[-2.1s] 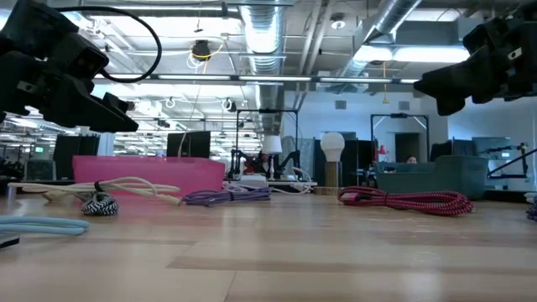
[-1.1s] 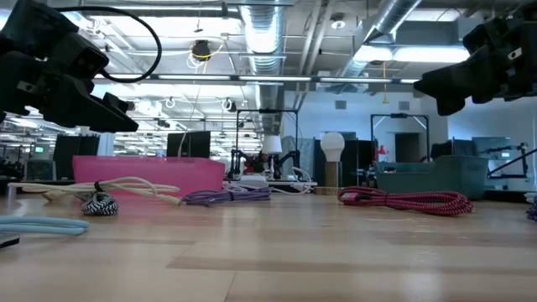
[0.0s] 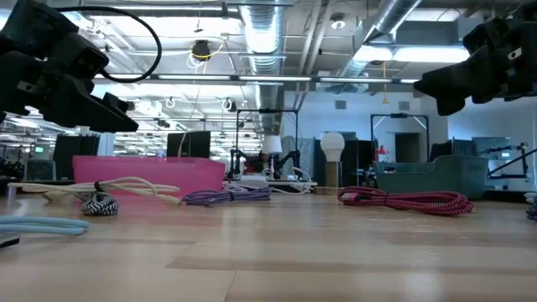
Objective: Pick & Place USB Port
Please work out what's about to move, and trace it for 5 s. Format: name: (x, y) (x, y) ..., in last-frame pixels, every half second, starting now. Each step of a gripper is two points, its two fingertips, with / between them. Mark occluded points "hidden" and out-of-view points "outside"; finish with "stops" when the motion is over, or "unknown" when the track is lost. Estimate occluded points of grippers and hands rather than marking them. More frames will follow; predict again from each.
robot's left gripper: (143, 143)/(130, 142) (145, 139)/(133, 135) (146, 135)/(134, 132) (147, 133)/(136, 129) (149, 129)/(137, 125) (153, 117)/(141, 112) (154, 113)/(143, 107) (155, 106)/(144, 100) stops
robot's right gripper: (423, 80)/(416, 86) (423, 80)/(416, 86) (423, 80)/(416, 86) (423, 80)/(416, 86) (423, 80)/(416, 86) (426, 34)/(418, 42) (417, 42)/(412, 52) (416, 62)/(415, 71) (403, 95)/(405, 101) (414, 129)/(419, 131) (394, 138)/(399, 142)

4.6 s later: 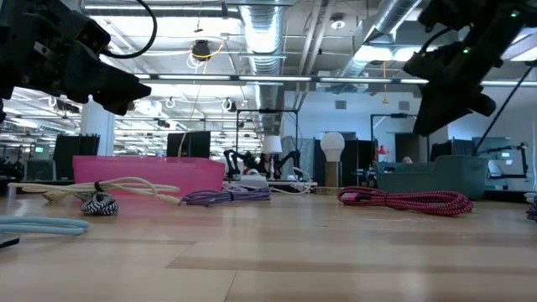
green coiled cable: hidden hidden hidden hidden (416, 193) (406, 168) (416, 152) (425, 136) (434, 129) (432, 156) hidden
robot's right gripper: (414, 133)/(420, 135) (383, 137)/(388, 141) (390, 175)/(398, 179) (390, 202)/(404, 205) (391, 197)/(392, 197) (378, 155)/(378, 156) (397, 126)/(397, 126) (407, 110)/(407, 110) (425, 127)/(425, 127) (416, 154)/(416, 154) (419, 175)/(419, 175)

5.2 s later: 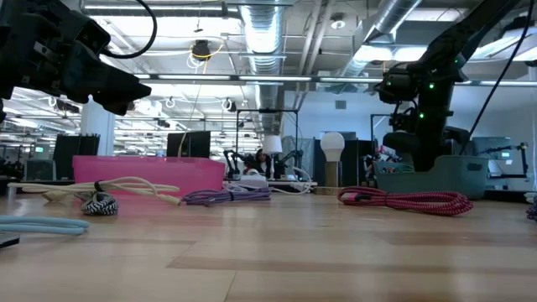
robot's right gripper: (416, 176)/(417, 176) (410, 176)/(417, 175) (371, 151)/(377, 154) (374, 140)/(378, 144) (339, 68)/(338, 73) (368, 44)/(365, 49) (383, 60)/(381, 65) (380, 79)/(377, 84) (363, 51)/(361, 56) (365, 78)/(364, 83) (382, 107)/(385, 121)

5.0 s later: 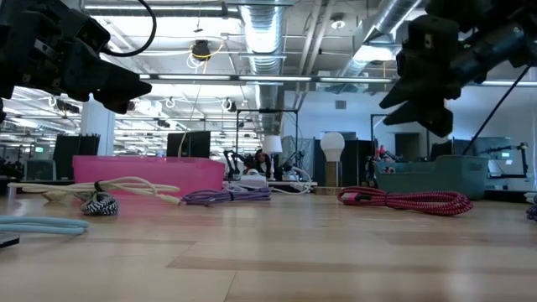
red braided coiled cable: (405, 201) (405, 201) (405, 201) (405, 201) (393, 193) (362, 167) (337, 135) (296, 96) (246, 94) (215, 87) (201, 85)
robot's left gripper: (156, 103)/(145, 97) (156, 103)/(145, 97) (156, 102)/(145, 96) (156, 103)/(145, 96) (156, 102)/(145, 96) (161, 99)/(152, 93) (161, 100)/(152, 94) (164, 103)/(159, 98) (170, 97)/(166, 91) (177, 89)/(173, 82) (180, 86)/(177, 78)
robot's right gripper: (382, 107)/(385, 121) (388, 105)/(391, 120) (385, 166)/(393, 176) (386, 200)/(394, 211) (389, 203)/(389, 204) (354, 165)/(354, 165) (328, 136)/(328, 136) (294, 92)/(294, 92) (239, 98)/(239, 98) (203, 88)/(203, 88) (197, 80)/(197, 80)

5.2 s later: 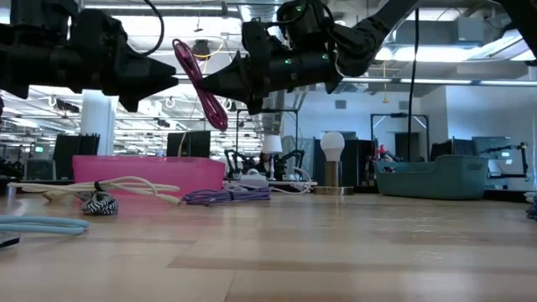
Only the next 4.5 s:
red braided coiled cable: (201, 86) (203, 91) (204, 93) (205, 93) (204, 99) (199, 106) (177, 101) (162, 110) (163, 128) (163, 147)
robot's left gripper: (183, 93)/(181, 85) (208, 101)/(208, 97) (211, 100)/(211, 97) (211, 98)/(211, 97) (211, 99)/(211, 99) (206, 116)/(206, 116) (183, 105)/(183, 105) (171, 116)/(172, 116) (167, 147)/(167, 147) (165, 149)/(168, 150)
robot's right gripper: (198, 85)/(198, 85) (199, 89)/(199, 89) (199, 91)/(199, 91) (199, 90)/(200, 92) (205, 94)/(206, 99) (237, 58)/(237, 62) (304, 66)/(303, 70) (328, 93)/(329, 96) (328, 92)/(329, 95) (327, 88)/(328, 91)

